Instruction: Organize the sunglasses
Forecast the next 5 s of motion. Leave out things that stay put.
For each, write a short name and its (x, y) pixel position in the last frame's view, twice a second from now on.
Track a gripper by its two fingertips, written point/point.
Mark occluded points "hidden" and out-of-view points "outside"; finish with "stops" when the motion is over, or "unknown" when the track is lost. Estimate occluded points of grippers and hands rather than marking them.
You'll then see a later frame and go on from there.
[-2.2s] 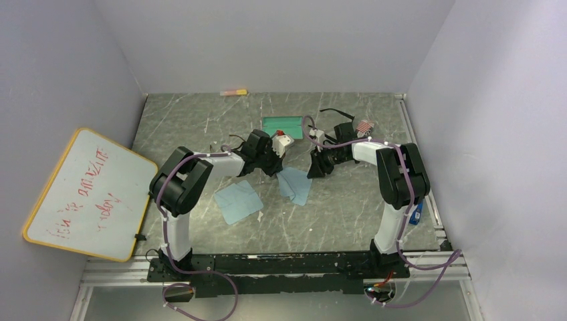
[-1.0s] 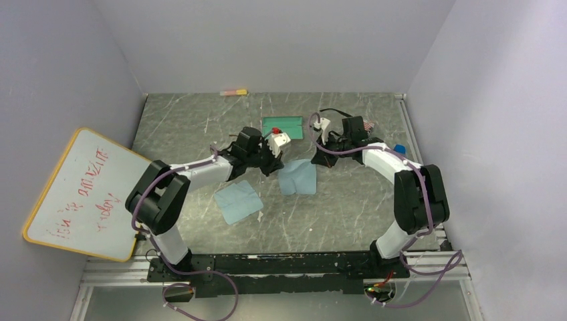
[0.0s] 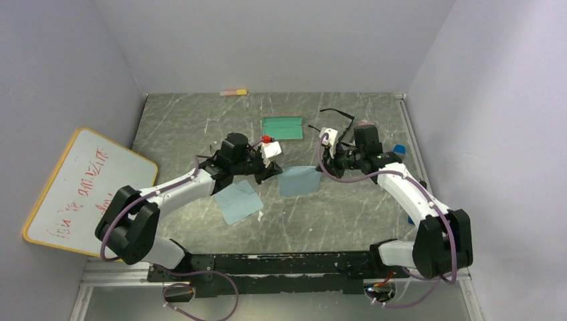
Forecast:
robot's left gripper: (282, 171)/(282, 171) (282, 167)/(282, 167) (283, 161)/(283, 161) (282, 161)/(282, 161) (281, 160)/(281, 160) (280, 158)/(280, 158) (281, 160)/(281, 160) (282, 161)/(282, 161) (282, 167)/(282, 167) (283, 167)/(283, 167) (283, 172)/(283, 172)
robot's right gripper: (317, 168)/(317, 168) (311, 165)/(311, 165) (312, 161)/(312, 161) (312, 156)/(312, 156) (310, 155)/(311, 155) (310, 156)/(310, 156) (309, 157)/(309, 157) (311, 159)/(311, 158) (311, 165)/(311, 165) (311, 167)/(312, 167) (312, 170)/(312, 170)

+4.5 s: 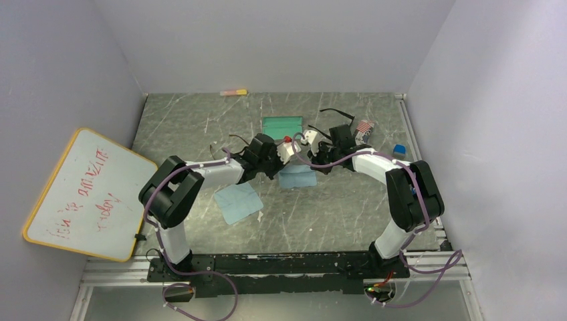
robot's left gripper: (283, 168)/(283, 168) (283, 172)/(283, 172) (283, 173)/(283, 173) (283, 174)/(283, 174) (282, 174)/(284, 177) (280, 165)/(283, 169) (278, 164)/(281, 168) (280, 168)/(282, 172) (280, 168)/(282, 171) (280, 168)/(282, 172) (281, 156)/(283, 161)
robot's right gripper: (311, 167)/(312, 167) (312, 170)/(312, 170) (313, 171)/(313, 170) (313, 173)/(313, 171) (313, 176)/(314, 173) (313, 171)/(315, 167) (313, 165)/(316, 161) (312, 166)/(314, 162) (312, 170)/(314, 166) (312, 171)/(315, 166) (313, 149)/(317, 142)

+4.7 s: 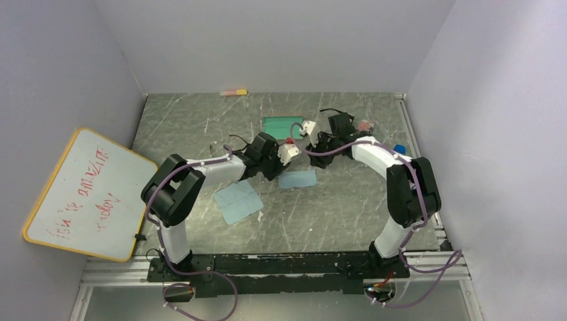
robot's left gripper: (279, 168)/(281, 173) (281, 155)/(283, 159) (290, 172)/(290, 172) (288, 175)/(288, 175) (287, 174)/(288, 174) (284, 154)/(285, 156) (281, 164)/(282, 166) (280, 167)/(282, 169) stops
robot's right gripper: (311, 164)/(315, 157) (314, 158)/(316, 154) (307, 165)/(308, 164) (304, 168)/(305, 168) (305, 167)/(306, 166) (307, 160)/(310, 157) (308, 166)/(314, 162) (311, 169)/(313, 166) stops

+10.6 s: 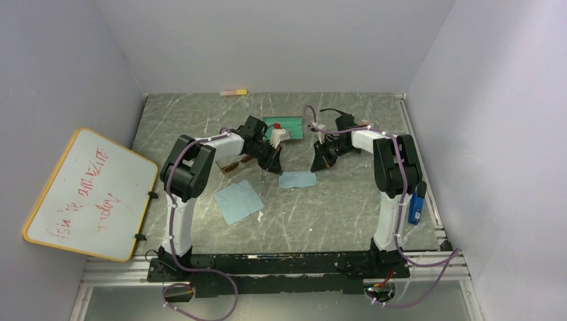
light blue cleaning cloth: (298, 179) (296, 169) (292, 148) (288, 138) (284, 137) stops
robot's left gripper: (282, 174)/(282, 174) (282, 163)/(282, 163) (282, 144)/(282, 144) (277, 135)/(277, 135) (271, 135)/(271, 135) (268, 130)/(268, 130) stops
robot's right gripper: (312, 170)/(312, 170) (310, 158)/(310, 158) (301, 136)/(301, 136) (294, 131)/(294, 131) (295, 129)/(295, 129) stops

